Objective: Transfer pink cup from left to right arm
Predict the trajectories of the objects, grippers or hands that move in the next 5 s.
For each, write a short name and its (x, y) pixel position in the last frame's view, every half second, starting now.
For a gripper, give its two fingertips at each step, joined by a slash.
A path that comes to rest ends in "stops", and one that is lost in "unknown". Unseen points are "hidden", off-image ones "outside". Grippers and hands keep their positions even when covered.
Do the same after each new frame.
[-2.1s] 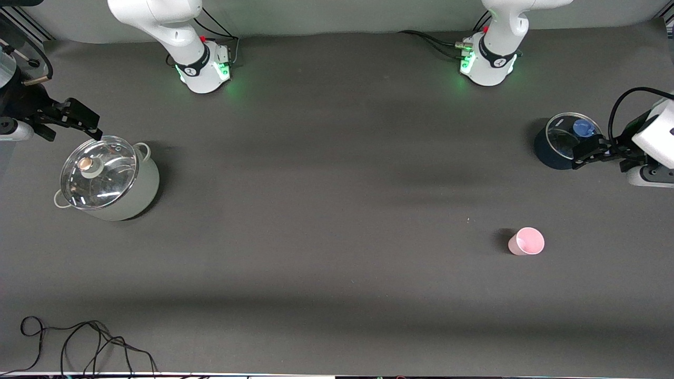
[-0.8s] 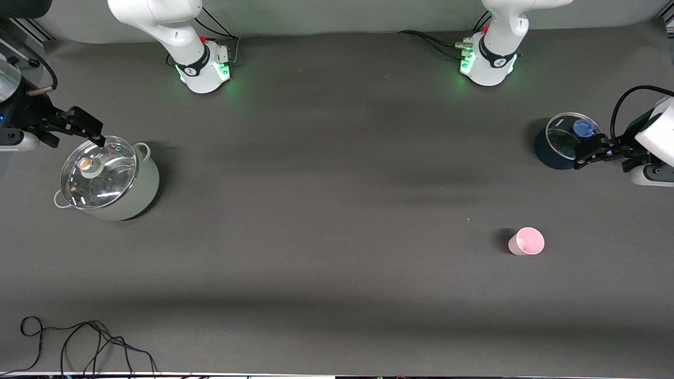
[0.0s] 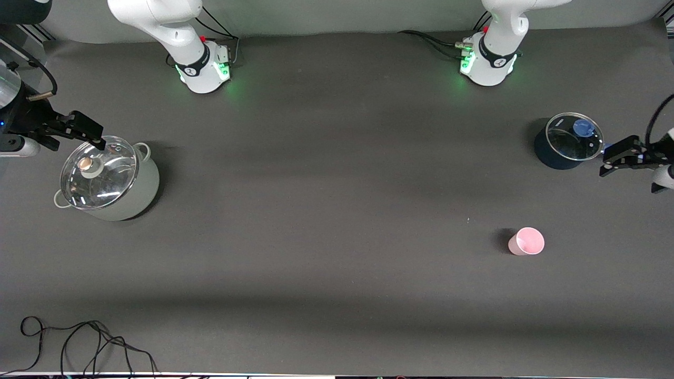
robot's left gripper: (603, 174)/(650, 190) (620, 182)/(654, 209) (626, 195)/(648, 228) (593, 214)/(606, 246) (564, 220)/(576, 249) (549, 216)/(562, 243) (532, 223)/(545, 250) (519, 230)/(533, 257) (515, 233)/(529, 259) (514, 238)/(523, 257) (514, 247)/(524, 266)

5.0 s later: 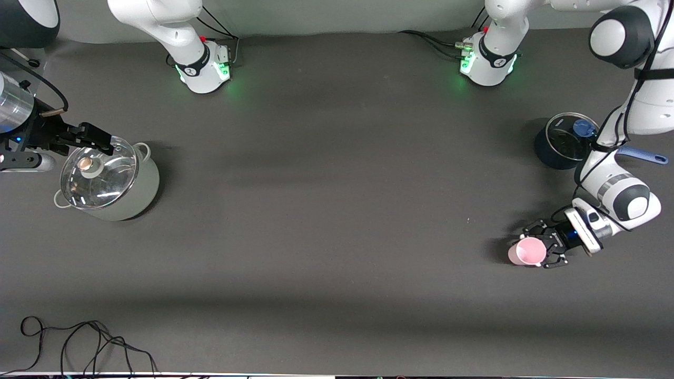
pink cup: (528, 252) (517, 268) (464, 261) (400, 212) (366, 177) (358, 164) stops
robot's left gripper: (514, 246)/(524, 265) (501, 259)/(513, 280) (447, 252)/(464, 274) (383, 205)/(403, 225) (354, 171)/(374, 190) (348, 162)/(369, 181) stops
robot's right gripper: (69, 152)/(110, 152) (73, 156)/(113, 156) (76, 153)/(114, 157) (123, 133)/(149, 151) (204, 112)/(223, 139) (275, 110)/(286, 140) (320, 107)/(339, 133) (330, 129)/(352, 154) (341, 148)/(355, 165) (347, 155)/(350, 159) (347, 155)/(350, 159)

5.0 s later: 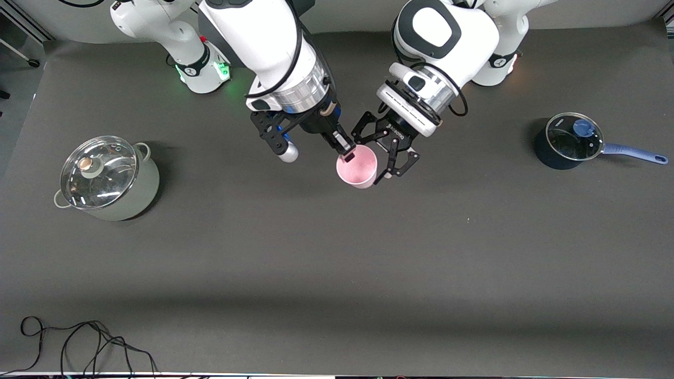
pink cup: (357, 166) (346, 177) (298, 205) (226, 203) (156, 201) (165, 209) (174, 217) (179, 220) stops
robot's left gripper: (349, 162)/(373, 183) (350, 159)/(381, 186) (397, 201)/(430, 224) (435, 216)/(459, 243) (460, 212)/(478, 243) (477, 192)/(489, 221) (509, 175)/(530, 198) (540, 168)/(572, 180) (569, 158)/(608, 161) (569, 154)/(613, 154) (570, 159)/(613, 158)
robot's right gripper: (347, 156)/(350, 159) (340, 164)/(341, 165) (285, 197)/(287, 198) (192, 195)/(193, 196) (140, 198)/(142, 198) (148, 209)/(150, 209) (161, 215)/(162, 215) (167, 219)/(169, 220) (158, 218)/(174, 221) (120, 204)/(147, 211) (64, 160)/(97, 167)

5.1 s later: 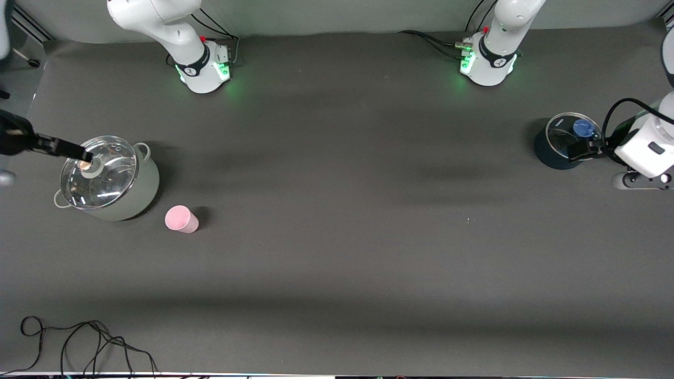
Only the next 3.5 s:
robot's right gripper: (56, 151)/(90, 158) (39, 143)/(73, 151) (40, 142)/(74, 150) (49, 143)/(84, 149) (42, 146)/(77, 151) (42, 152)/(78, 156) (39, 158)/(76, 162) (42, 164)/(79, 166)

